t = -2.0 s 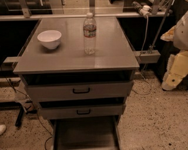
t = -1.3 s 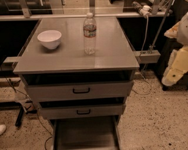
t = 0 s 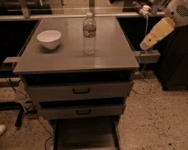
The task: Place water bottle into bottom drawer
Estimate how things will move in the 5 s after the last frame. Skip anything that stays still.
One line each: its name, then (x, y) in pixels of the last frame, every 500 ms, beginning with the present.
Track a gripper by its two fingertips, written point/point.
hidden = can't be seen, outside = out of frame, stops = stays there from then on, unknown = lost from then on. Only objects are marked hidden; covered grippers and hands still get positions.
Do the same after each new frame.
robot gripper with yellow fingers: (143, 47)/(162, 22) (131, 50)/(149, 26) (117, 49)/(133, 27) (107, 49)/(123, 28) (107, 50)/(122, 28) (97, 46)/(114, 26) (92, 43)/(108, 25) (86, 42)/(102, 25) (80, 40)/(95, 23) (77, 38)/(90, 23) (78, 36)/(87, 25)

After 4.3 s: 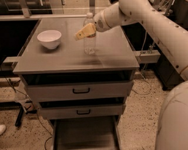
clear plastic water bottle: (90, 34) (89, 34) (88, 34) (89, 34) (98, 36) (107, 42) (111, 46) (113, 47) (115, 55) (116, 71) (116, 87)
robot gripper with yellow fingers: (76, 38)/(91, 22) (78, 37)/(88, 24) (79, 35)/(86, 27) (82, 35)/(86, 29) (90, 36)/(94, 31) (98, 42)/(102, 36) (101, 46)/(106, 39) (103, 46)/(107, 40) (104, 54)/(109, 48) (105, 69)/(110, 63) (106, 83)/(111, 79)

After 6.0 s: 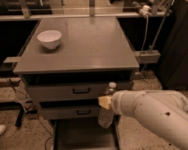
clear plastic water bottle: (108, 106) (106, 105) (105, 107) (103, 119) (102, 122) (98, 124) (95, 125) (94, 127) (93, 127) (93, 130) (92, 133)
robot gripper with yellow fingers: (99, 100)/(104, 97) (98, 99)/(103, 96) (98, 101)/(103, 98) (98, 110)/(102, 110) (98, 114)/(102, 114) (95, 115)/(98, 117) (93, 116)/(96, 119) (93, 118)/(95, 121) (93, 119)/(95, 123) (93, 123)/(95, 126) (93, 125)/(95, 129)

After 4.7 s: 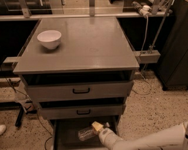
clear plastic water bottle: (93, 131) (91, 134) (89, 137) (88, 138) (87, 140) (85, 138) (85, 135) (86, 135) (87, 135) (87, 137) (88, 140)
robot gripper with yellow fingers: (93, 124)/(95, 127) (92, 126)/(94, 130) (90, 129)/(92, 133) (89, 131)/(91, 136) (88, 133)/(90, 138) (87, 131)/(88, 136) (87, 129)/(88, 134) (88, 129)/(89, 134) (88, 130)/(89, 135) (89, 132)/(90, 137) (90, 134)/(90, 140)

